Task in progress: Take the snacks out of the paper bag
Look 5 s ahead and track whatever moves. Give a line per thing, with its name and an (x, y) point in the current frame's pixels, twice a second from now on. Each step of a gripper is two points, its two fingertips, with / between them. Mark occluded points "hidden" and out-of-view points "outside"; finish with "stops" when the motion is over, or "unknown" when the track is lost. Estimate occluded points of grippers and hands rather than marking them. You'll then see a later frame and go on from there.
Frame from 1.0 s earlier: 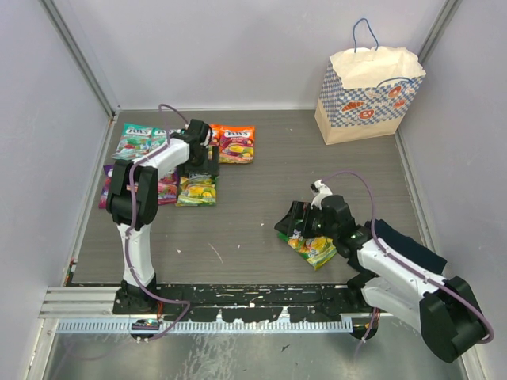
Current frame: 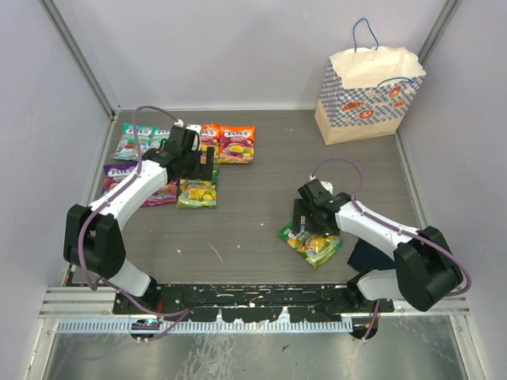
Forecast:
green and yellow candy packet: (310, 242) (292, 232) (271, 227) (271, 227) (271, 227) (258, 215) (254, 210) (252, 207) (251, 205) (249, 202) (244, 192)
robot's left gripper: (183, 174)/(210, 176) (174, 177)/(200, 176) (169, 175)/(195, 173) (176, 174)/(201, 173) (176, 172)/(201, 172) (172, 172)/(198, 171) stops
robot's right gripper: (297, 232)/(324, 234) (278, 209)/(302, 221) (250, 178)/(271, 193) (250, 216)/(267, 196) (259, 237)/(270, 214) (244, 216)/(266, 206) (238, 188)/(263, 194) (244, 202)/(265, 186) (248, 216)/(259, 205) (239, 205)/(256, 203) (231, 193)/(248, 192)

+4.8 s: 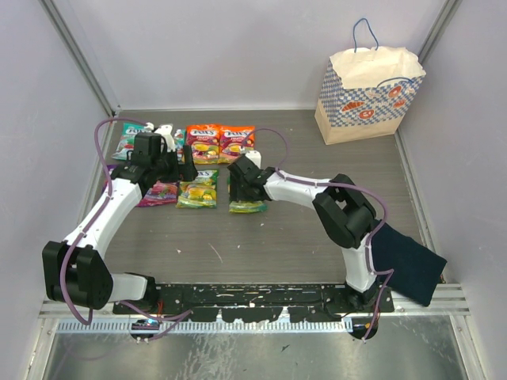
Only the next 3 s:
robot's right gripper: (235, 197)/(252, 196) (228, 190)/(245, 190) (226, 185)/(248, 184) (234, 170)/(234, 170) (230, 190)/(230, 190) (227, 189)/(227, 189) (240, 144)/(256, 144)

